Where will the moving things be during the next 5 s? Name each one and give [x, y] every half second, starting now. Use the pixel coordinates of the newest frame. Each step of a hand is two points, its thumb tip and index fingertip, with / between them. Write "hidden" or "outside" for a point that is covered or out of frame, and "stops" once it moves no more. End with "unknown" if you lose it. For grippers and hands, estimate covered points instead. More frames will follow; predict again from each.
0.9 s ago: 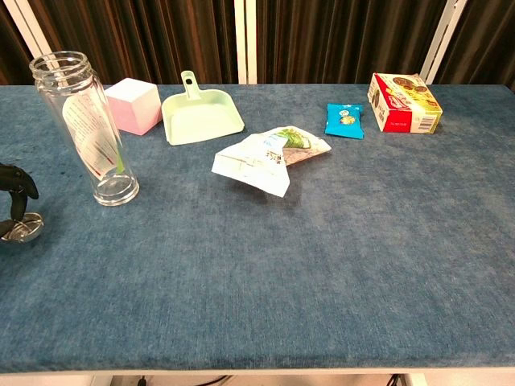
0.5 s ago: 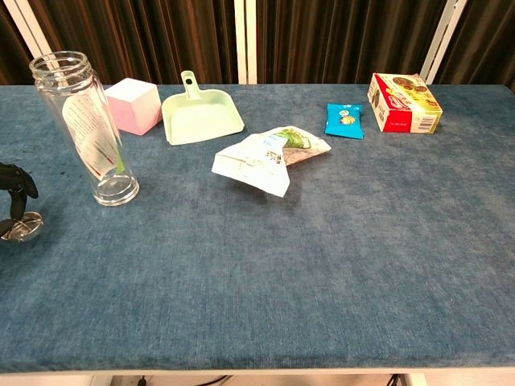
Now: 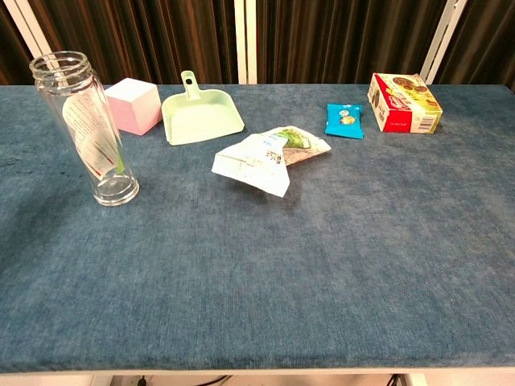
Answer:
metal tea strainer: hidden hidden [36, 29] [59, 65] [62, 70] [64, 73] [64, 73] [64, 73] [64, 73] [65, 74] [66, 78]
left robot hand: outside outside [19, 14]/[28, 9] [42, 50]/[49, 45] [42, 53]/[58, 46] [37, 54]/[64, 39] [46, 65]/[69, 43] [48, 65]/[59, 54] [49, 71]/[54, 63] [53, 78]/[56, 72] [57, 85]/[60, 78]

